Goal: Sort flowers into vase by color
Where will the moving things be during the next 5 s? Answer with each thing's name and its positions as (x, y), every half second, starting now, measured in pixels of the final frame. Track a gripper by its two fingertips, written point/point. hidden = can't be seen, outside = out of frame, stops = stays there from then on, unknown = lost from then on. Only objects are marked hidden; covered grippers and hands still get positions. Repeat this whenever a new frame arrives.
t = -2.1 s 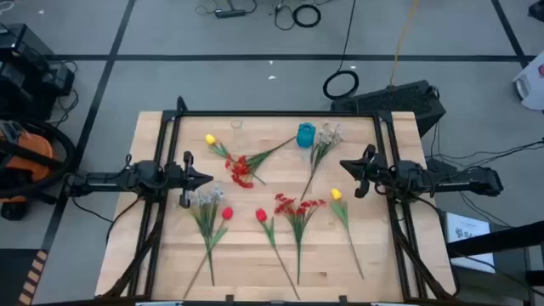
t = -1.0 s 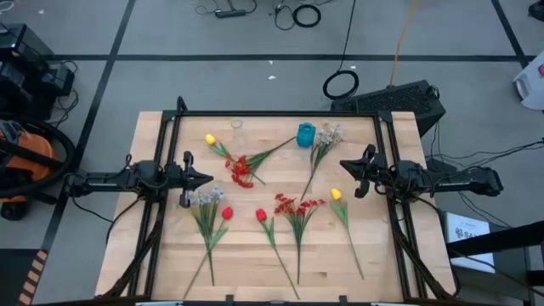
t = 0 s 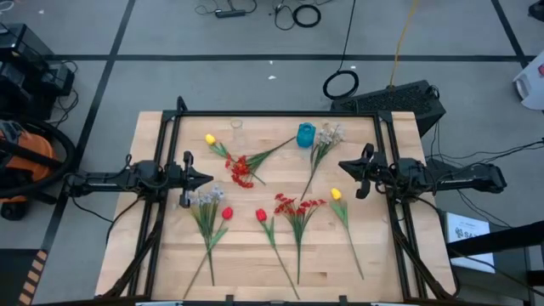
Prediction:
red flower bunch: (298, 221) (298, 221) (298, 221) (298, 221) (299, 220) (302, 217) (299, 213) (296, 203) (303, 167) (314, 129) (321, 102)
robot's right gripper: (338, 164)/(338, 164) (320, 171)/(320, 171) (307, 205)/(307, 205) (300, 219)/(305, 219) (293, 231)/(304, 230) (297, 227)/(308, 225) (299, 222)/(302, 222) (298, 223)/(298, 223) (306, 171)/(306, 171) (311, 139)/(311, 139) (317, 103)/(317, 103)

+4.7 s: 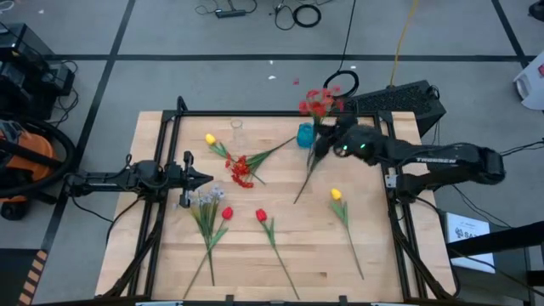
red flower bunch: (318, 116) (324, 92) (320, 86) (324, 84) (317, 91) (310, 98) (305, 103) stops
robot's left gripper: (213, 179)/(213, 180) (213, 179)/(213, 180) (213, 179)/(213, 180) (213, 179)/(213, 180) (213, 179)/(213, 180) (213, 179)/(213, 180) (213, 179)/(213, 180) (213, 179)/(213, 180) (212, 178)/(212, 179) (212, 170)/(211, 171) (220, 159)/(220, 159)
robot's right gripper: (315, 123)/(315, 123) (320, 96)/(320, 96) (313, 96)/(313, 96) (317, 93)/(317, 93) (305, 108)/(305, 108) (305, 118)/(306, 116) (314, 127)/(318, 122) (330, 147)/(333, 146) (335, 174)/(335, 174) (338, 177)/(338, 177) (344, 179)/(344, 179)

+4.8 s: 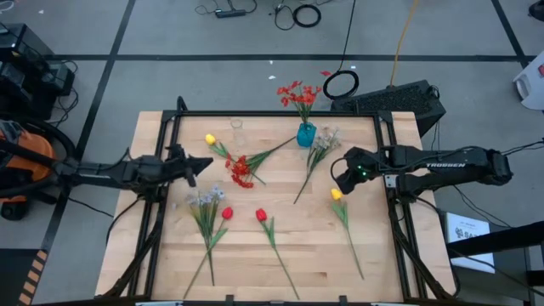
white flower bunch: (206, 218) (206, 217) (207, 216) (207, 216) (207, 216) (207, 216) (207, 216) (207, 216) (209, 214) (211, 211) (212, 182)
red tulip: (215, 239) (215, 239) (215, 239) (215, 239) (215, 239) (215, 239) (215, 239) (215, 239) (216, 237) (217, 235) (232, 229)
robot's left gripper: (214, 159)/(214, 160) (232, 178)/(233, 178) (226, 218)/(226, 218) (211, 233)/(211, 233) (212, 231)/(213, 231) (211, 228)/(214, 229) (205, 231)/(213, 231) (199, 233)/(208, 232) (203, 235)/(212, 235) (210, 230)/(211, 230) (213, 201)/(214, 201)

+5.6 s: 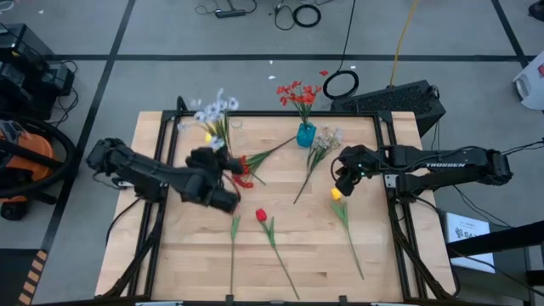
white flower bunch: (218, 132) (223, 87) (239, 65) (228, 67) (228, 69) (230, 74) (233, 87) (232, 93) stops
robot's left gripper: (225, 144)/(225, 144) (226, 104)/(226, 104) (239, 82)/(240, 82) (235, 90)/(235, 90) (229, 84)/(229, 84) (235, 94)/(235, 95) (234, 106)/(235, 107) (231, 118)/(232, 119) (227, 117)/(234, 122) (218, 128)/(227, 131) (222, 162)/(231, 166)
robot's right gripper: (336, 173)/(336, 173) (336, 168)/(336, 168) (336, 164)/(336, 164) (336, 164)/(336, 164) (336, 162)/(336, 162) (336, 162)/(336, 162) (336, 162)/(336, 162) (336, 162)/(336, 162) (336, 162)/(336, 162) (335, 161)/(335, 161) (325, 177)/(325, 177)

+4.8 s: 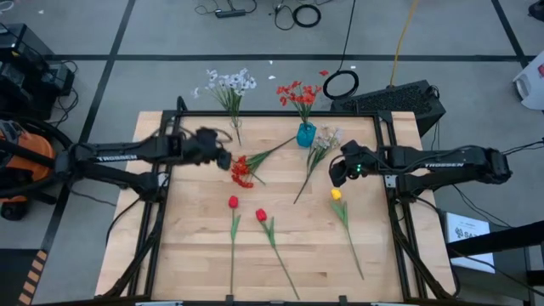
red tulip: (271, 239) (271, 239) (271, 239) (271, 239) (271, 239) (273, 239) (277, 240) (303, 232) (325, 196) (336, 152) (337, 119)
robot's left gripper: (222, 149)/(231, 153) (217, 179)/(225, 185) (212, 190)/(218, 198) (211, 191)/(216, 201) (210, 192)/(215, 201) (211, 192)/(216, 201) (212, 192)/(217, 201) (212, 194)/(216, 202) (219, 192)/(223, 201) (222, 184)/(228, 192) (224, 181)/(230, 189)
robot's right gripper: (333, 167)/(333, 167) (314, 197)/(314, 197) (291, 215)/(291, 215) (274, 232)/(275, 231) (270, 243)/(278, 237) (266, 242)/(274, 235) (278, 238)/(279, 237) (304, 226)/(304, 226) (320, 203)/(320, 203) (338, 148)/(338, 148) (325, 126)/(325, 126)

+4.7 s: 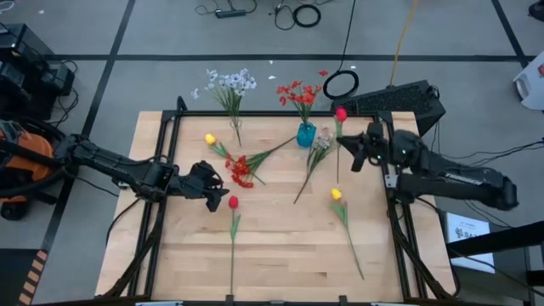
red tulip: (339, 134) (336, 108) (332, 88) (325, 86) (316, 96) (313, 102) (315, 102) (312, 101) stops
robot's left gripper: (224, 183)/(229, 191) (225, 179)/(231, 187) (224, 176)/(230, 183) (224, 175)/(230, 182) (224, 174)/(230, 181) (224, 174)/(230, 181) (223, 173)/(230, 179) (224, 163)/(232, 164) (224, 156)/(233, 153) (219, 155)/(227, 150) (217, 157)/(225, 151)
robot's right gripper: (336, 138)/(336, 138) (326, 111)/(326, 111) (329, 90)/(329, 90) (323, 86)/(323, 86) (313, 98)/(313, 98) (310, 107)/(311, 105) (319, 107)/(321, 101) (336, 121)/(339, 117) (344, 142)/(345, 140) stops

